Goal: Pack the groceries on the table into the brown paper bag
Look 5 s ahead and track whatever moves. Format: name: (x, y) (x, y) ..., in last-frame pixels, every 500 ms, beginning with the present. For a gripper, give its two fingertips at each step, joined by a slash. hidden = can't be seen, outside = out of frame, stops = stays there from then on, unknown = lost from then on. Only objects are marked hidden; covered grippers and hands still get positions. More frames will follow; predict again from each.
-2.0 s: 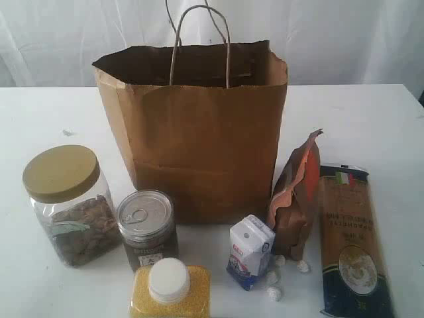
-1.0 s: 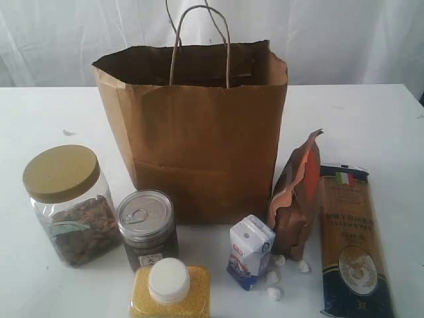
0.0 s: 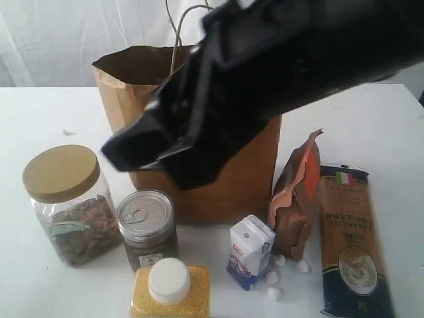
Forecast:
clear nut jar with gold lid: (72, 206) (72, 206) (72, 206) (72, 206) (72, 206) (72, 205) (59, 182) (24, 125) (61, 88) (116, 56) (171, 24)
robot's right gripper: (110, 157)/(153, 107) (9, 178)/(80, 130) (21, 189)/(89, 140) (20, 182)/(88, 139) (29, 196)/(92, 152) (30, 202)/(92, 159) (30, 197)/(87, 157) outside/(25, 80) outside outside outside

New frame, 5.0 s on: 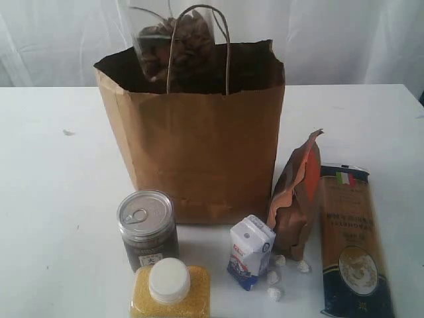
clear nut jar with gold lid: (171, 24) (177, 60) (196, 98) (208, 121) (207, 132) (207, 140) hidden hidden hidden hidden hidden
robot's right gripper: outside (122, 36)/(188, 1) (172, 83)/(231, 61) (171, 111)/(226, 90) (165, 133)/(218, 114) (172, 116)/(225, 93) (169, 113)/(228, 91) (165, 98)/(227, 78) (169, 26)/(246, 10) outside (225, 39)/(283, 35)

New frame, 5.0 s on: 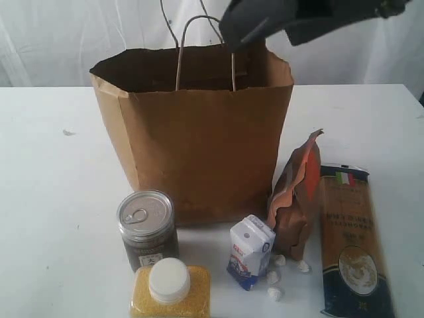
dark can with silver pull-tab lid: (148, 232) (148, 232) (148, 232) (148, 232) (148, 232) (148, 232) (150, 231) (95, 206) (60, 72) (130, 25) (177, 46)
robot's right gripper: (225, 39)/(283, 35) (143, 220)/(206, 181) (95, 243)/(164, 202) (108, 221)/(177, 183) (113, 242)/(177, 205) (112, 246)/(175, 209) (120, 242)/(166, 214) (73, 228)/(129, 189) (10, 62)/(86, 29) outside (147, 38)/(203, 18)

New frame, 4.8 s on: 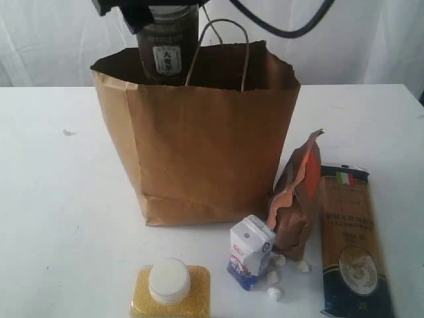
dark can with silver pull-tab lid: (168, 40) (190, 56) (211, 72) (211, 84) (179, 89) (166, 93) (185, 82) (197, 78) (196, 84) stops
robot's right gripper: (132, 22)/(189, 0) (189, 45)/(244, 30) (202, 77)/(250, 68) (187, 78)/(234, 70) (139, 67)/(190, 60) (130, 96)/(178, 87) (158, 83)/(205, 69) (164, 75)/(212, 61) (161, 74)/(212, 59) outside outside

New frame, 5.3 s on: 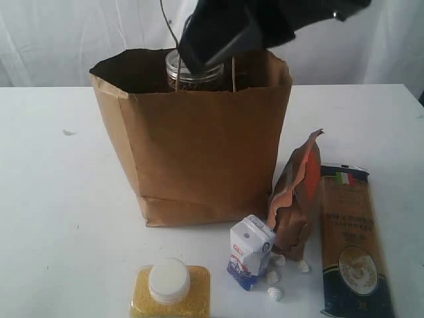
yellow grain bottle with white cap: (170, 296) (170, 296) (170, 296) (175, 276) (201, 177) (225, 87) (241, 40) (258, 3) (272, 17) (269, 66) hidden
robot's right gripper: (188, 61)/(245, 40) (201, 260)/(231, 203) outside/(174, 262) outside/(180, 286) (162, 291)/(181, 240) (222, 58)/(269, 23) outside outside outside (242, 38)/(287, 28) (243, 78)/(283, 69)

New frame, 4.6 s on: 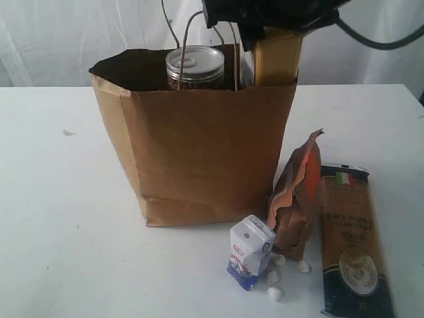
robot's right gripper: (244, 42)/(288, 33) (242, 84)/(281, 75) (236, 98)/(286, 87) (240, 77)/(293, 66) (261, 11)/(313, 4) outside outside outside (375, 256)/(390, 247) (315, 271)/(328, 262) (293, 271)/(309, 259)

